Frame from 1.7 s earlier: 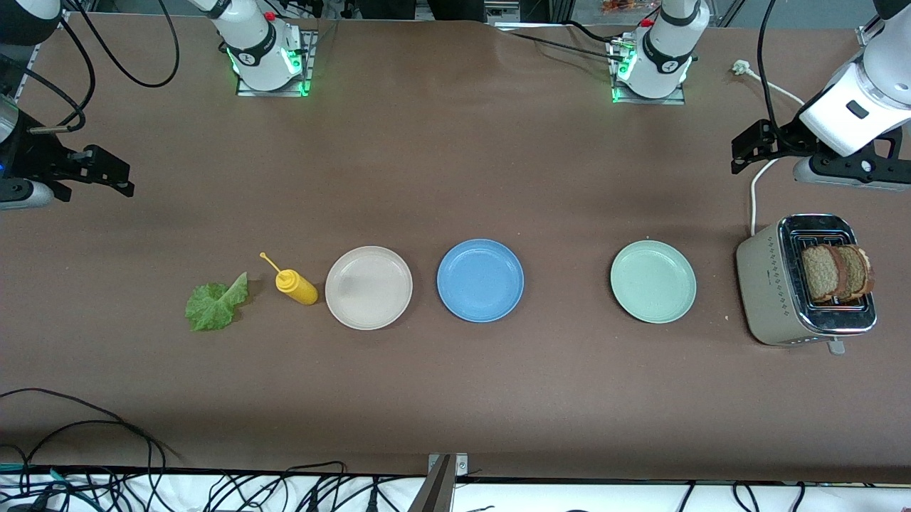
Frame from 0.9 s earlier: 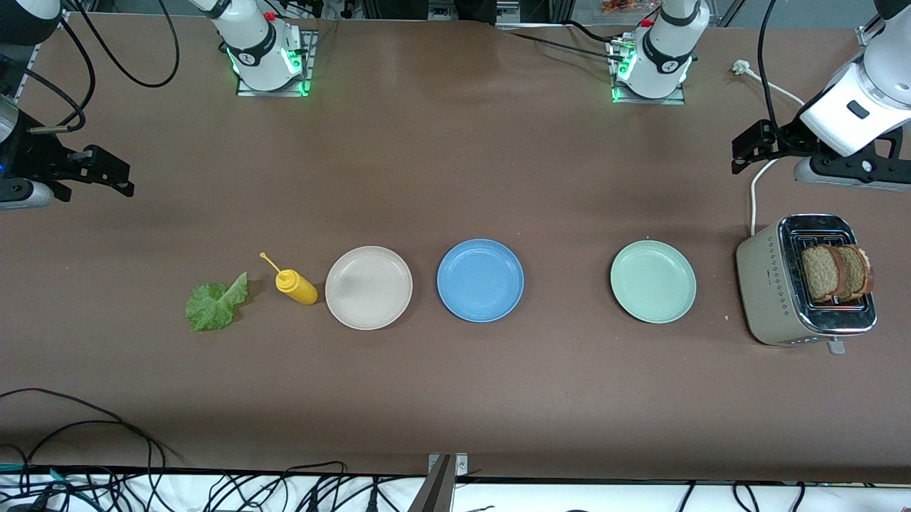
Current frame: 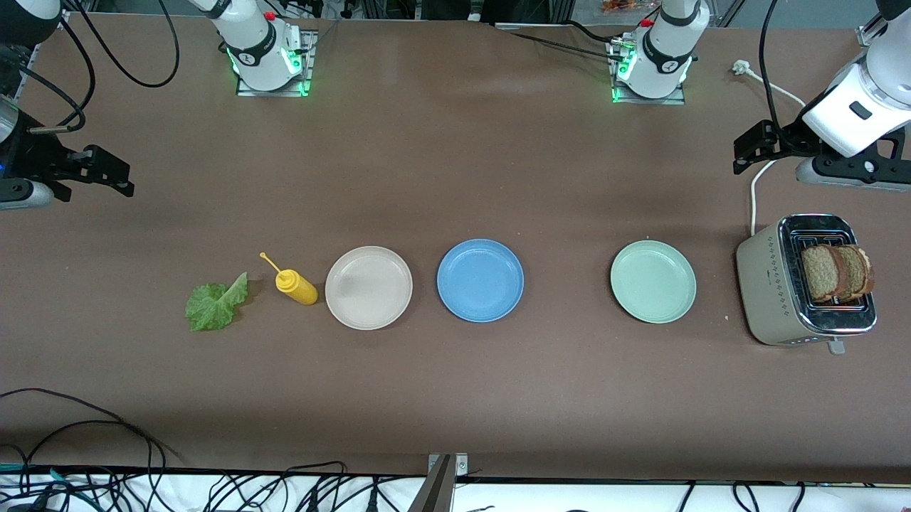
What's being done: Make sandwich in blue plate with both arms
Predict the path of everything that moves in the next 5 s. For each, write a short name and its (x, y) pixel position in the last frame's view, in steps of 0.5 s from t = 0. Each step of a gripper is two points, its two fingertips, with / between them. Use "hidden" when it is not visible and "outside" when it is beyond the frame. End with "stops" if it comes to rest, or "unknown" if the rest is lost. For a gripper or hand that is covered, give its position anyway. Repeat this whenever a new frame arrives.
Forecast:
slice of brown bread: (821, 274) (821, 274) (821, 274) (821, 274) (821, 274) (822, 273) (823, 270) (824, 268) (784, 262) (734, 255) (614, 232)
robot's left gripper: (737, 168)/(795, 174) (744, 173)/(801, 177) (778, 192)/(831, 191) (810, 232)/(859, 232) (827, 264)/(877, 267) (803, 276)/(845, 278) (814, 270)/(823, 270) (834, 263)/(840, 263) (831, 250)/(837, 251) (753, 234)/(758, 236) (627, 224)/(631, 227)

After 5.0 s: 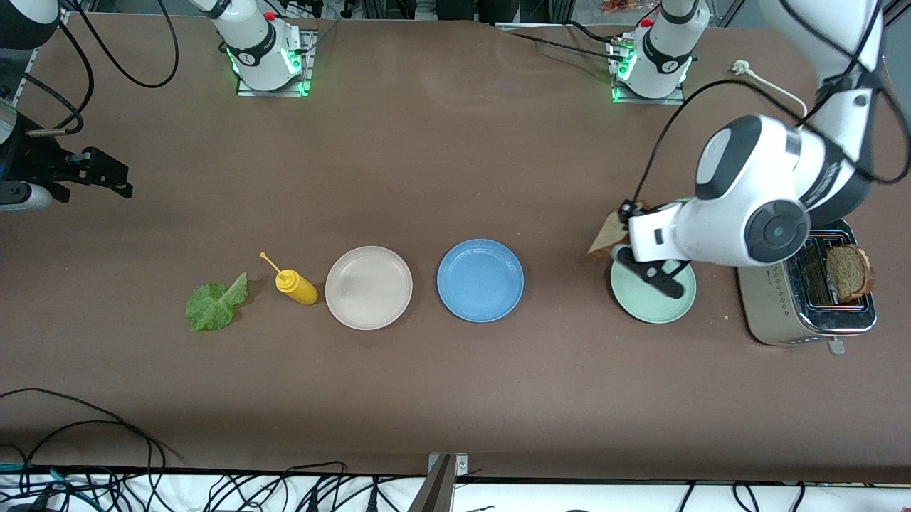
slice of brown bread: (612, 232) (522, 242) (479, 261) (474, 264) (474, 267) (485, 278) stops
robot's left gripper: (625, 224)/(629, 227) (534, 238)/(537, 240) (488, 257)/(490, 259) (489, 262)/(491, 264) (488, 264)/(490, 266) (508, 268)/(523, 285) (554, 268)/(575, 296) (633, 245)/(669, 275) (693, 196)/(749, 217) (732, 173)/(791, 187) (739, 162)/(796, 173)
robot's right gripper: (70, 197)/(127, 193) (69, 197)/(127, 193) (69, 197)/(127, 193) (69, 197)/(127, 193) (69, 197)/(127, 193) (70, 197)/(127, 193) (67, 197)/(125, 194) (69, 202)/(125, 199) (85, 212)/(138, 209) (105, 229)/(156, 225) (121, 278)/(168, 272)

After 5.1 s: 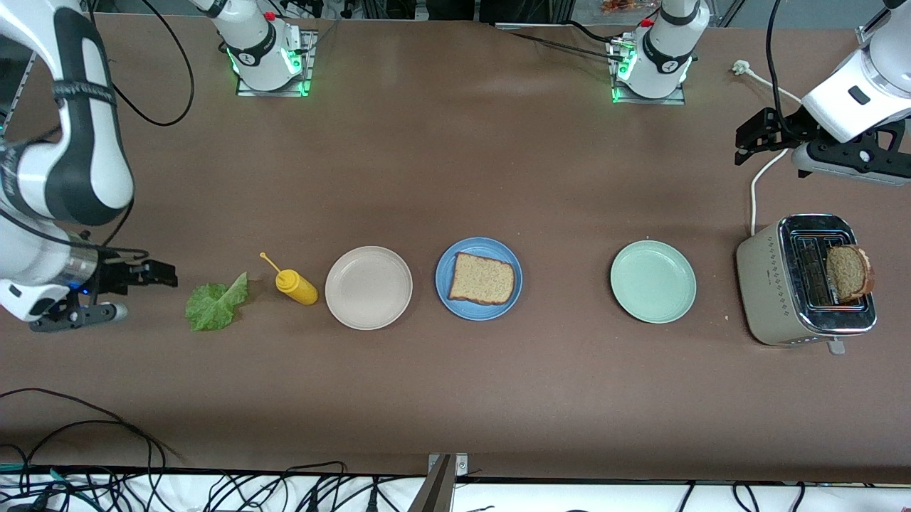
green lettuce leaf: (215, 303) (215, 303) (215, 303) (215, 303) (215, 303) (215, 303) (212, 290) (207, 270) (191, 232) (252, 221) (316, 233)
robot's right gripper: (126, 289)/(172, 282) (155, 318)/(197, 310) (177, 327)/(218, 319) (186, 325)/(225, 317) (196, 317)/(224, 310) (204, 315)/(212, 313) (204, 309)/(208, 308) (192, 283)/(195, 282) (174, 246)/(177, 245) (231, 234)/(234, 233) (298, 246)/(301, 246)

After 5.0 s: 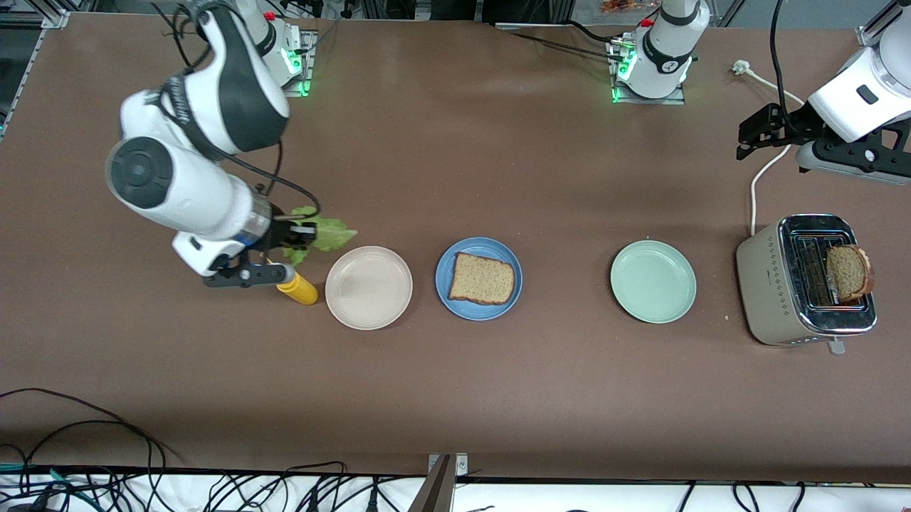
green lettuce leaf: (317, 233) (398, 245) (453, 257) (478, 265) (485, 265) (484, 264) (486, 263) (486, 262) stops
robot's right gripper: (300, 246)/(303, 246) (382, 255)/(385, 255) (433, 260)/(436, 261) (460, 263)/(463, 264) (468, 264)/(471, 265) (465, 268)/(470, 270) (449, 268)/(478, 279) (446, 268)/(482, 279) (446, 269)/(482, 279) (449, 273)/(481, 280) (433, 276)/(474, 281)

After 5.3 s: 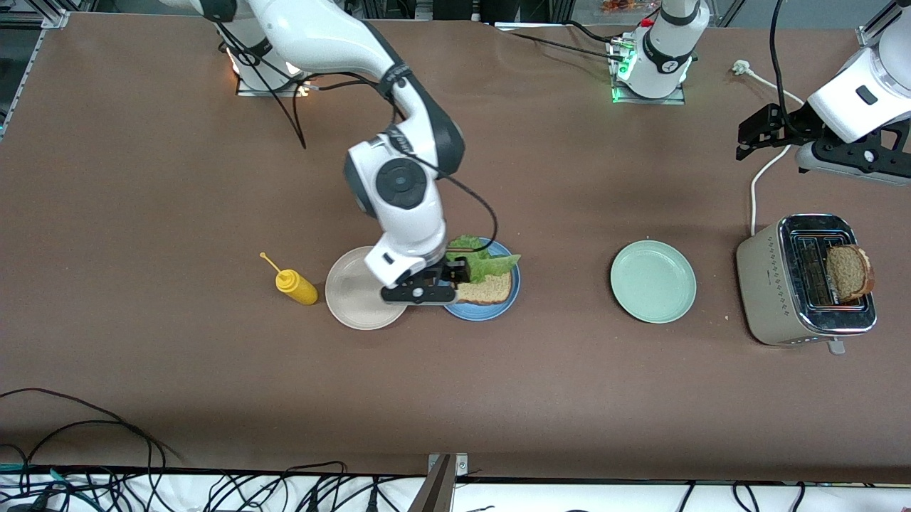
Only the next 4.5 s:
robot's right gripper: (410, 285)/(453, 286) (335, 279)/(381, 271) (268, 270)/(312, 248) (204, 280)/(240, 245) (167, 286)/(192, 243) (195, 296)/(207, 252) (226, 306)/(228, 264) (239, 309)/(239, 269) (266, 314)/(265, 276) (284, 312)/(280, 276)

